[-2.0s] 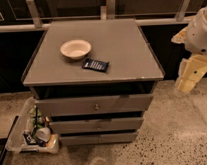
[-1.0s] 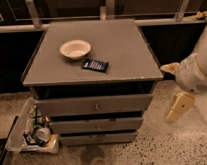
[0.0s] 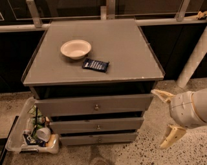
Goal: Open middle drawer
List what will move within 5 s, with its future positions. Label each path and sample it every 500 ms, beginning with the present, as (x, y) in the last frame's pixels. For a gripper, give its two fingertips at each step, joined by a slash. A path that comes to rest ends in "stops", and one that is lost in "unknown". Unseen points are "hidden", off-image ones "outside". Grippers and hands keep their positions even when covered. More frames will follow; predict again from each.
robot gripper: (152, 91)/(160, 148) (147, 96)/(155, 150) (139, 104)/(143, 152) (130, 112)/(131, 155) (125, 112)/(124, 152) (126, 112)/(124, 151) (128, 113)/(127, 151) (130, 114)/(132, 150) (133, 115)/(136, 149) (131, 114)/(134, 147) (130, 113)/(131, 145)

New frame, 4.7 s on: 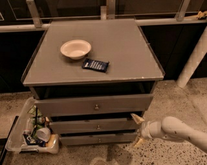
robot gripper: (131, 114)/(134, 147) (129, 113)/(129, 145) (127, 113)/(127, 141) (125, 114)/(125, 135) (124, 114)/(123, 130) (123, 116)/(123, 126) (123, 117)/(123, 127) (123, 117)/(123, 127) (123, 117)/(123, 127) (124, 114)/(125, 137) (125, 115)/(124, 138)

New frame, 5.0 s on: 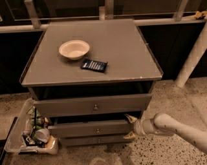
gray wooden drawer: (96, 126) (96, 127) (96, 128) (96, 129) (96, 129) (96, 129) (96, 130) (96, 130) (96, 132) stops
robot gripper: (125, 115)/(124, 138) (124, 120)/(124, 131) (125, 122)/(125, 132) (125, 123)/(125, 132) (125, 123)/(125, 132) (126, 122)/(129, 141) (127, 121)/(132, 150) (129, 122)/(130, 148) (128, 130)/(127, 141) (128, 132)/(128, 143) (129, 132)/(129, 143)

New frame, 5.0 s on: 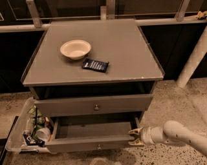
gray wooden drawer: (96, 133) (96, 133) (96, 133) (96, 134) (96, 135) (96, 136) (96, 137) stops
robot gripper: (129, 132)/(129, 143) (129, 132)/(130, 145) (130, 131)/(133, 150) (130, 133)/(132, 150) (130, 136)/(131, 149) (131, 138)/(131, 149) (131, 140)/(131, 151) (131, 140)/(131, 151) (132, 137)/(133, 158) (133, 133)/(140, 163) (132, 137)/(132, 158)

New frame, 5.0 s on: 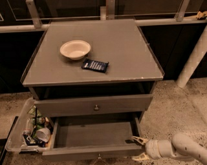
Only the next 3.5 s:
robot gripper: (132, 137)/(132, 158) (132, 140)/(132, 157) (132, 143)/(132, 157) (132, 145)/(132, 156) (133, 146)/(133, 158) (133, 146)/(133, 158) (133, 146)/(133, 158) (133, 144)/(134, 163)

